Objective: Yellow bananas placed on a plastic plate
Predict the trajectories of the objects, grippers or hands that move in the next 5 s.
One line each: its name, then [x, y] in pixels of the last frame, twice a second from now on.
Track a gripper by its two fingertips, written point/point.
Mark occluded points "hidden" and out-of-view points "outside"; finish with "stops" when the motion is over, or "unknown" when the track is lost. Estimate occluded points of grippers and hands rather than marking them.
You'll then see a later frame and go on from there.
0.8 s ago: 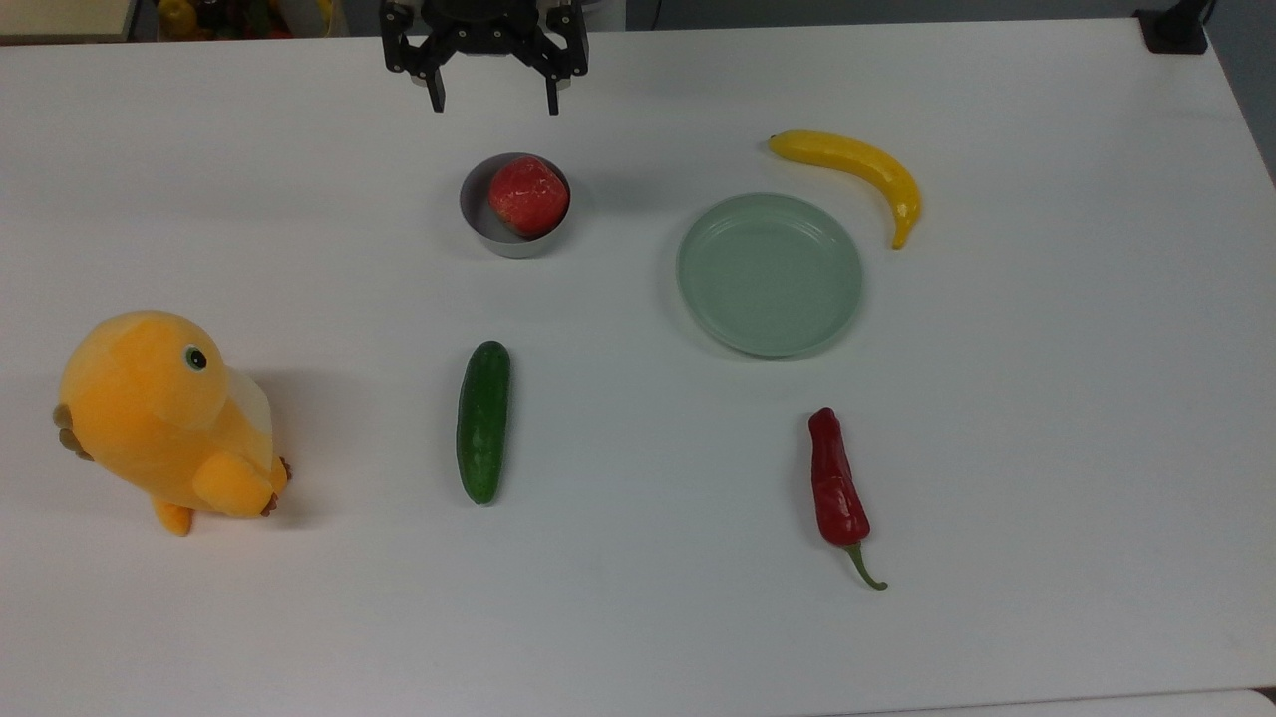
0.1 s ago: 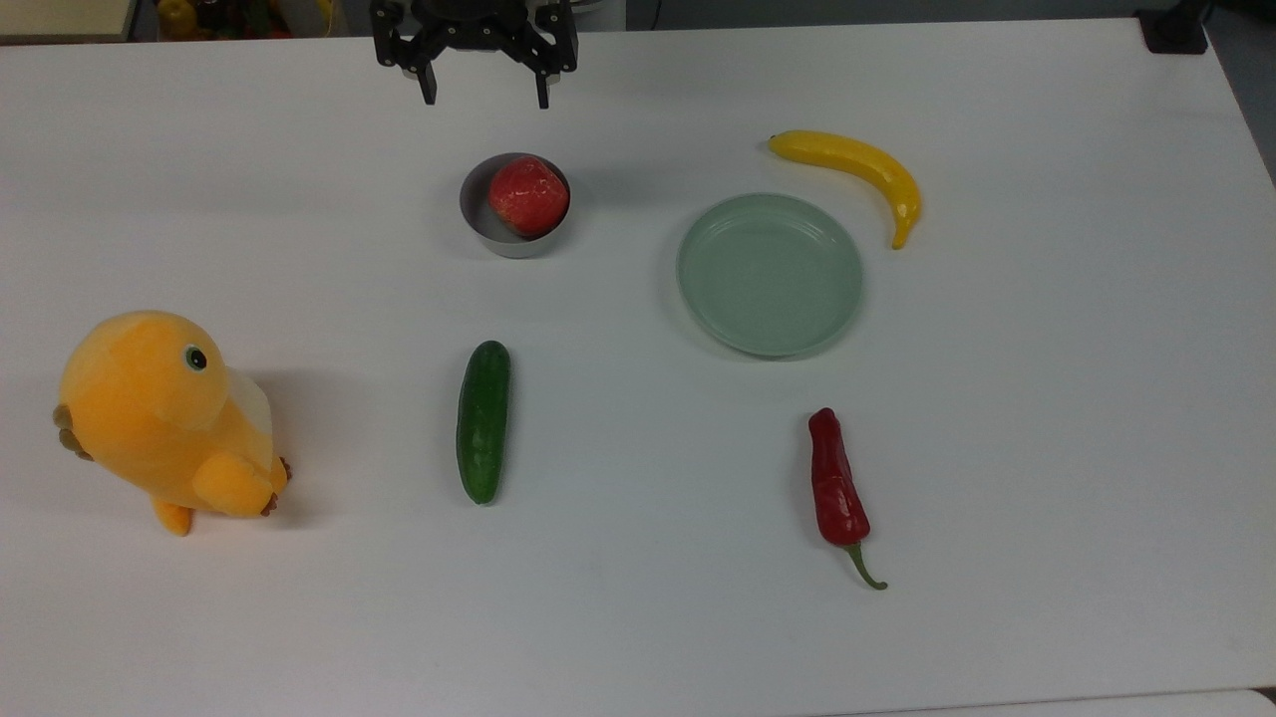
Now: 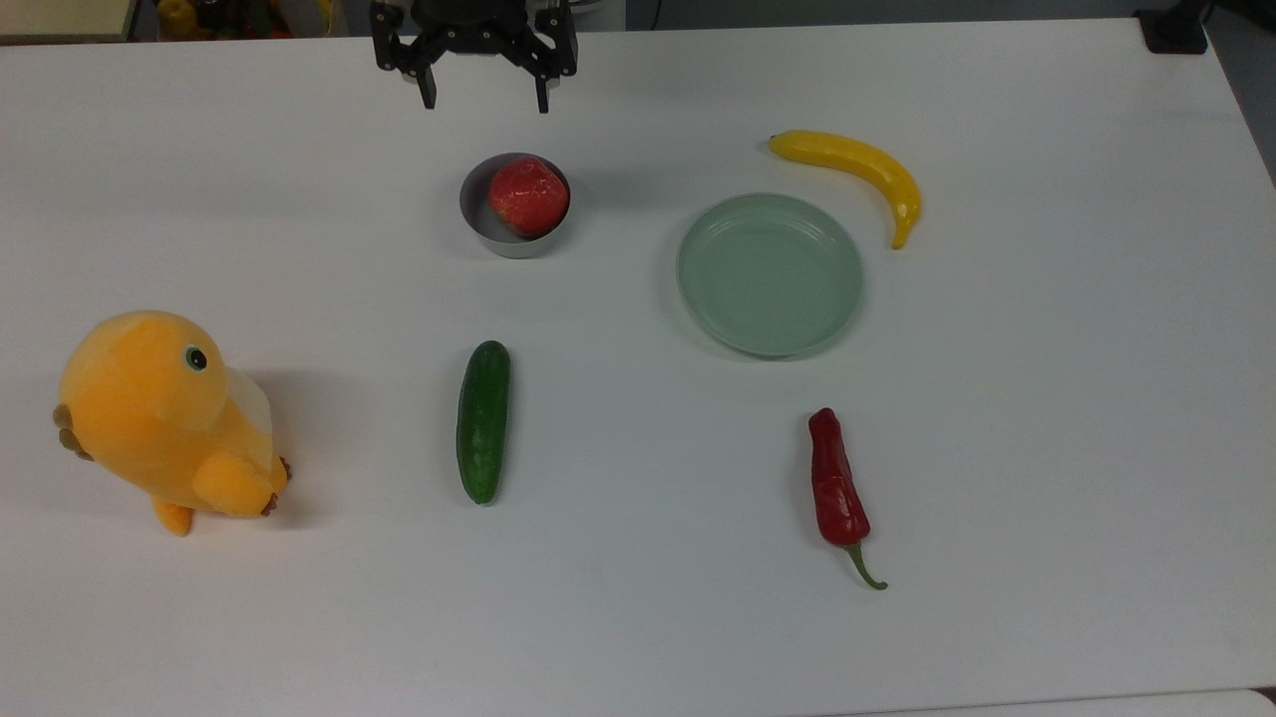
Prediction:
yellow banana: [861, 167] [861, 167] [861, 167] [861, 167] [861, 167] [861, 167] [861, 167] [861, 167] [859, 167] [859, 175] [844, 198]
gripper: [435, 103]/[538, 106] [447, 160]/[548, 161] [609, 164]/[704, 147] [776, 127]/[852, 94] [808, 127]/[873, 90] [826, 128]/[883, 89] [830, 157]/[873, 109] [834, 173]/[866, 132] [845, 162]/[856, 146] [862, 161]/[874, 146] [829, 196]/[845, 182]

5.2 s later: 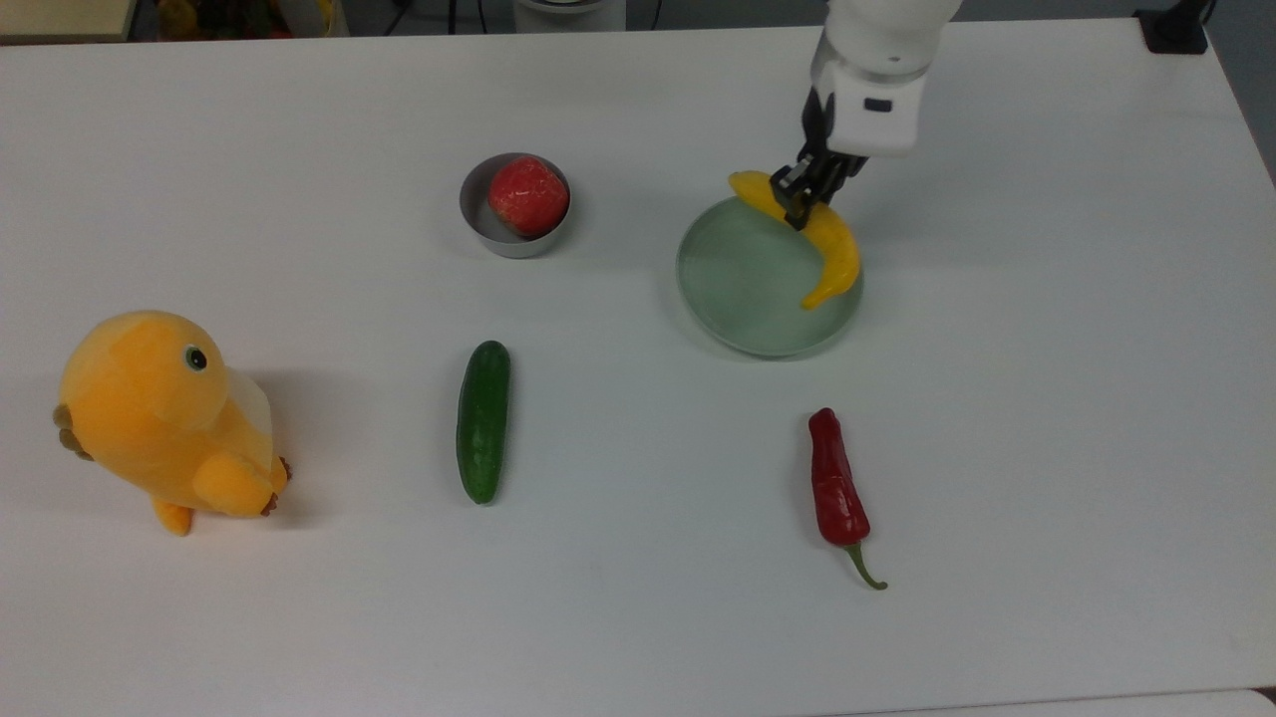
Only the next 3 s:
yellow banana: [811, 227] [770, 279] stops
gripper: [797, 221]/[815, 208] [759, 235]/[817, 197] [717, 198]/[796, 177] [588, 146]/[685, 162] [458, 121]/[559, 142] [453, 112]/[555, 130] [467, 102]/[567, 118]

